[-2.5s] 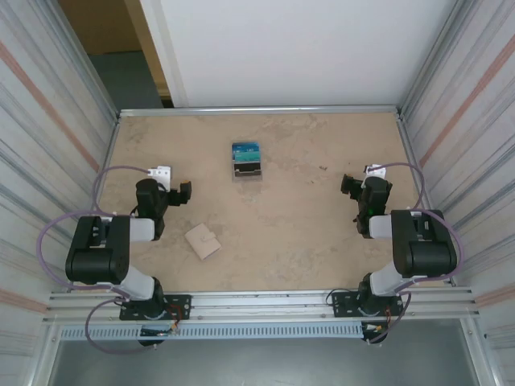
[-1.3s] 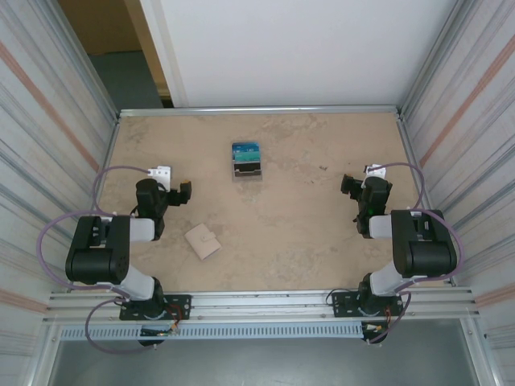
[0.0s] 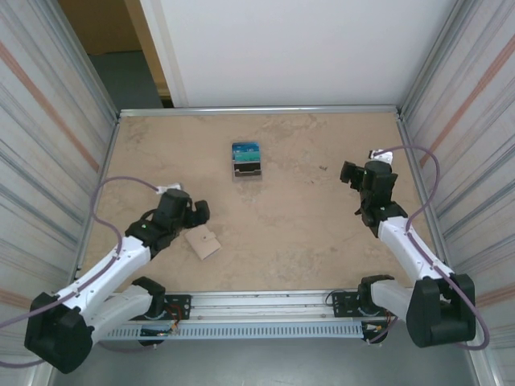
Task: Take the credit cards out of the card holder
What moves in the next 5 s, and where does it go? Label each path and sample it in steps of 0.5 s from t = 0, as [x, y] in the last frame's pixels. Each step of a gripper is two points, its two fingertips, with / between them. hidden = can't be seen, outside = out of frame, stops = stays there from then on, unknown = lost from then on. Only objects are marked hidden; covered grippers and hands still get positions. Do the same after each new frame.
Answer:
pink card holder: [203, 241] [203, 241] [205, 241] [211, 240] [211, 240] [214, 236] [229, 221] [251, 202] [256, 198] stops
robot's left gripper: [173, 213]/[201, 206] [185, 245]/[214, 238] [193, 245]/[221, 241] [202, 235]/[228, 238] [203, 235]/[226, 237] [206, 231]/[226, 234] [221, 210]/[240, 215] [242, 196]/[258, 206] [248, 196]/[263, 207] [249, 196]/[264, 208] [245, 187]/[267, 205]
robot's right gripper: [354, 162]/[384, 170] [350, 170]/[380, 179] [349, 175]/[378, 184] [346, 176]/[375, 185] [343, 178]/[373, 187] [337, 180]/[364, 191] [298, 190]/[319, 201] [269, 192]/[283, 198] [258, 192]/[271, 196] [256, 192]/[263, 195] [264, 189]/[266, 190]

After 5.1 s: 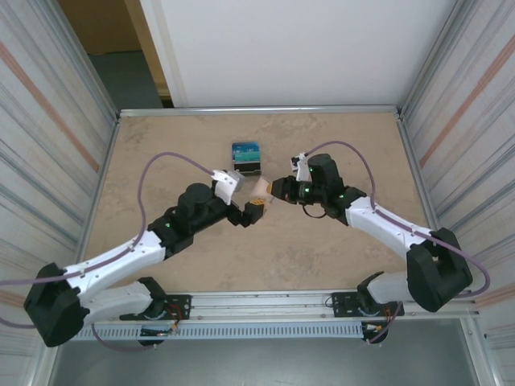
pink card holder: [260, 195] [262, 198] [264, 200] [265, 201] [262, 202] [256, 196] [246, 186] [244, 184] stops
robot's left gripper: [241, 183]/[263, 199] [226, 186]/[240, 197] [249, 204]/[255, 218] [258, 205]/[261, 216] [259, 208]/[260, 211] [250, 198]/[252, 200] [242, 189]/[245, 191] stops
robot's right gripper: [269, 186]/[271, 187] [279, 185]/[280, 185] [277, 187]/[278, 186] [272, 189]/[273, 188] [270, 190]/[271, 189] [269, 182]/[282, 179] [254, 185]/[265, 184] [245, 179]/[254, 179] stops

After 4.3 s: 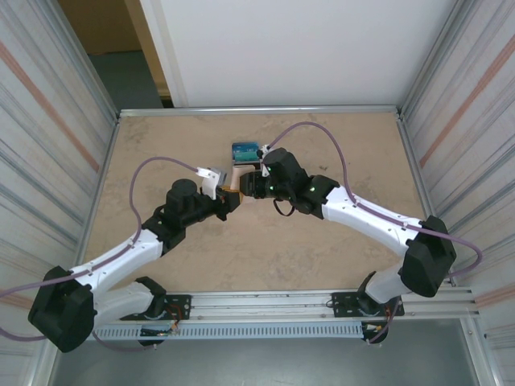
robot's right gripper: [241, 179]/[251, 179] [243, 181]/[252, 180] [246, 180]/[251, 180] [248, 180]/[252, 180] [249, 180]/[249, 180] [252, 181]/[252, 181] [265, 180]/[272, 180] [255, 181]/[273, 177] [254, 185]/[264, 182] stops

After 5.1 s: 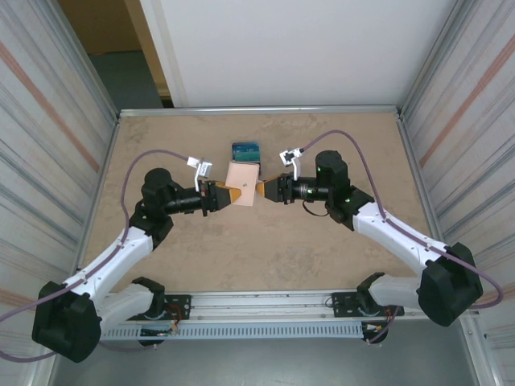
pink card holder: [242, 183] [242, 183] [242, 182] [248, 183] [254, 185] stops
robot's left gripper: [239, 190]/[240, 191] [240, 189]/[240, 190] [240, 188]/[241, 189] [241, 188]/[249, 196] [254, 190]/[266, 199] [252, 188]/[260, 192] [251, 189]/[256, 191] stops
robot's right gripper: [257, 184]/[260, 182] [255, 184]/[257, 182] [254, 182]/[254, 182] [263, 186]/[264, 186] [268, 186]/[269, 186] [271, 186]/[272, 186] [273, 184]/[274, 184] [275, 182]/[276, 182] [270, 182]/[275, 181] [266, 184]/[276, 181] [262, 188]/[278, 182]

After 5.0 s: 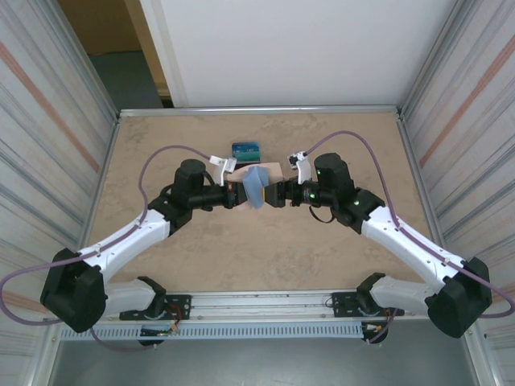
robot's right gripper: [262, 188]/[278, 182] [257, 197]/[276, 188] [262, 191]/[279, 185] [268, 188]/[287, 181] [264, 198]/[284, 186] [262, 201]/[283, 188] [264, 198]/[285, 187] [279, 185]/[298, 180] [278, 188]/[299, 180] [280, 185]/[300, 179] [277, 182]/[290, 179]

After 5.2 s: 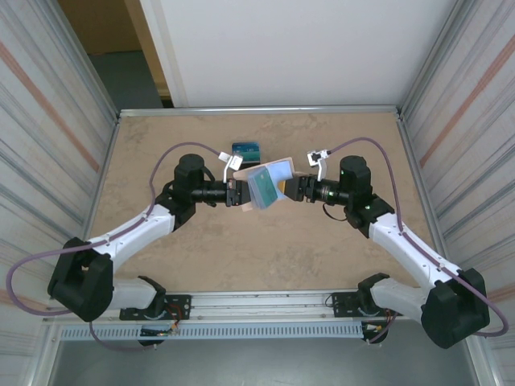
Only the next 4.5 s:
pink card holder: [265, 184] [267, 183] [269, 190] [260, 203] [257, 209] [258, 212] stops
robot's left gripper: [264, 191]/[264, 191] [259, 188]/[261, 189] [225, 183]/[241, 184] [213, 189]/[234, 188] [216, 194]/[238, 194] [221, 201]/[239, 202] [224, 208]/[239, 209] [207, 206]/[230, 202] [201, 208]/[226, 203] [201, 208]/[226, 204]
robot's right gripper: [279, 181]/[287, 179] [285, 180]/[286, 180] [282, 186]/[284, 186] [267, 199]/[269, 200] [264, 200]/[268, 201] [272, 204]/[280, 207] [283, 201]/[294, 205] [261, 204]/[271, 203] [248, 216]/[262, 212] [247, 219]/[261, 215]

